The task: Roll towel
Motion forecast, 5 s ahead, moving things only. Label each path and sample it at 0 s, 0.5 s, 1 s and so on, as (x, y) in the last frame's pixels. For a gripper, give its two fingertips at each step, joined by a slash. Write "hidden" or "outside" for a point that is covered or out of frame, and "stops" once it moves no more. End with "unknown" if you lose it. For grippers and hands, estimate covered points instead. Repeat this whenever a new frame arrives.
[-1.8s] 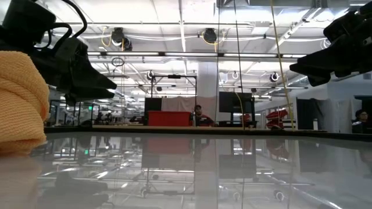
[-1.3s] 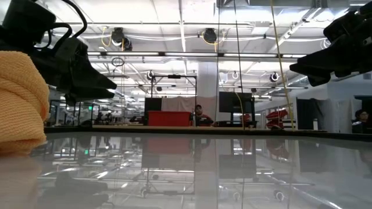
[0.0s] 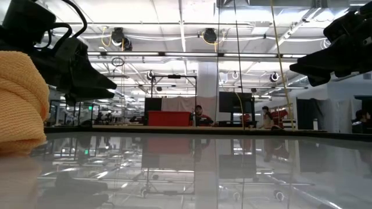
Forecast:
robot's left gripper: (118, 95)/(120, 87) (118, 95)/(120, 87) (118, 95)/(120, 87) (118, 95)/(120, 87) (118, 95)/(120, 87) (118, 95)/(120, 87) (118, 95)/(120, 87) (118, 95)/(120, 87) (118, 95)/(120, 86) (126, 73)/(122, 57) (113, 58)/(104, 39)

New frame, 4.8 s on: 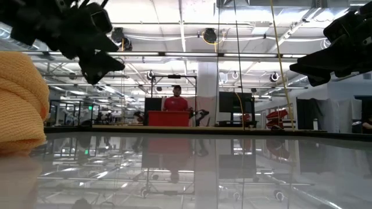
orange towel: (16, 105) (16, 105) (16, 105) (16, 105) (17, 106) (19, 106) (30, 86) (109, 62) (228, 68) (171, 125) (201, 130)
robot's left gripper: (128, 67)/(122, 50) (72, 28)/outside outside outside outside outside (51, 5)/(51, 4) outside outside (141, 82)/(140, 82) (171, 93)/(171, 93)
robot's right gripper: (297, 63)/(290, 69) (297, 63)/(290, 69) (297, 63)/(290, 69) (297, 63)/(290, 69) (297, 63)/(290, 69) (297, 63)/(290, 69) (297, 63)/(290, 69) (297, 61)/(290, 67) (296, 57)/(289, 64) (303, 75)/(295, 83) (304, 93)/(296, 98)

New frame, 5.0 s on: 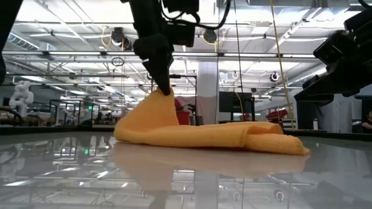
orange towel: (201, 130) (208, 134) (210, 135) (212, 135) (219, 115) (230, 81) (249, 129) (256, 130) stops
robot's left gripper: (171, 93)/(171, 93) (171, 99)/(171, 99) (178, 100)/(169, 94) (196, 135)/(188, 136) (221, 103)/(221, 103) (239, 41)/(239, 40) (267, 113)/(267, 109) (245, 86)/(242, 72) (188, 107)/(176, 96) (164, 144)/(150, 140) (169, 124)/(154, 122)
robot's right gripper: (304, 93)/(296, 98) (303, 88)/(294, 95) (302, 84)/(292, 91) (304, 86)/(292, 94) (317, 81)/(302, 90) (325, 69)/(307, 79) (322, 74)/(305, 84) (322, 73)/(298, 82) (300, 110)/(279, 109) (280, 134)/(275, 131) (278, 135)/(278, 134)

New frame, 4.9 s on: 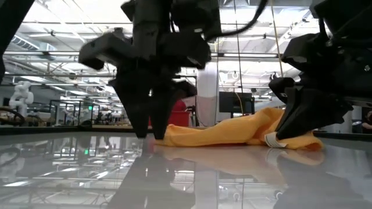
orange towel: (253, 131) (254, 131) (253, 131) (246, 108) (243, 77) (241, 67) (238, 49) (243, 84) (256, 117) (244, 135) (238, 140)
robot's left gripper: (165, 134)/(151, 132) (183, 142)/(169, 144) (178, 141)/(177, 141) (185, 60)/(184, 60) outside outside outside (162, 36)/(161, 36) (135, 102)/(135, 102) (125, 97)/(112, 94) (172, 90)/(161, 89)
robot's right gripper: (278, 134)/(278, 134) (279, 135)/(279, 135) (279, 135)/(279, 135) (274, 68)/(274, 68) outside outside outside (333, 16)/(333, 16) (367, 53)/(366, 53) outside (303, 99)/(289, 100)

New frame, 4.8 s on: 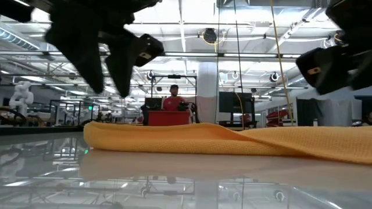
orange towel: (238, 140) (238, 140) (236, 140) (234, 139) (240, 140) (246, 140) (251, 141) (251, 141) (249, 141) (238, 141) (215, 132)
robot's left gripper: (136, 95)/(115, 92) (201, 88)/(195, 85) (198, 133)/(192, 135) (196, 132)/(190, 138) (200, 108)/(194, 115) (173, 74)/(158, 73) (149, 130)/(129, 136) (138, 148)/(133, 150) (133, 147)/(132, 148) (108, 133)/(107, 133) (91, 90)/(90, 90)
robot's right gripper: (345, 84)/(317, 90) (275, 110)/(268, 109) (280, 136)/(275, 133) (309, 147)/(302, 148) (313, 129)/(307, 134) (353, 123)/(334, 124) outside outside outside outside outside

